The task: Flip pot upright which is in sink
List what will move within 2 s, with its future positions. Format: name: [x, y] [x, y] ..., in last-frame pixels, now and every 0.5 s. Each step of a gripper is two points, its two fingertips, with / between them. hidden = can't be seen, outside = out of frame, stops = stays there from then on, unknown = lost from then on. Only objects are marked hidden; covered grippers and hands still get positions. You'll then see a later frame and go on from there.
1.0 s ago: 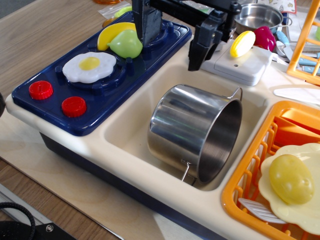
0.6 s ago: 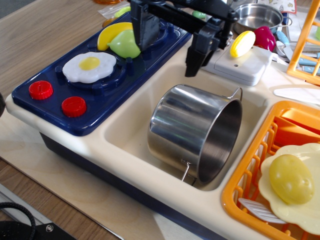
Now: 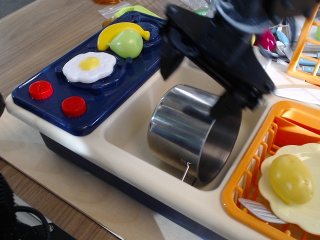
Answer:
large stainless steel pot: [195, 134] [193, 132] [190, 131] [184, 122] [174, 108]
black robot gripper: [166, 79]/[214, 116] [170, 91]/[209, 131] [170, 99]/[200, 133] [156, 100]/[173, 120] [129, 92]/[138, 100]

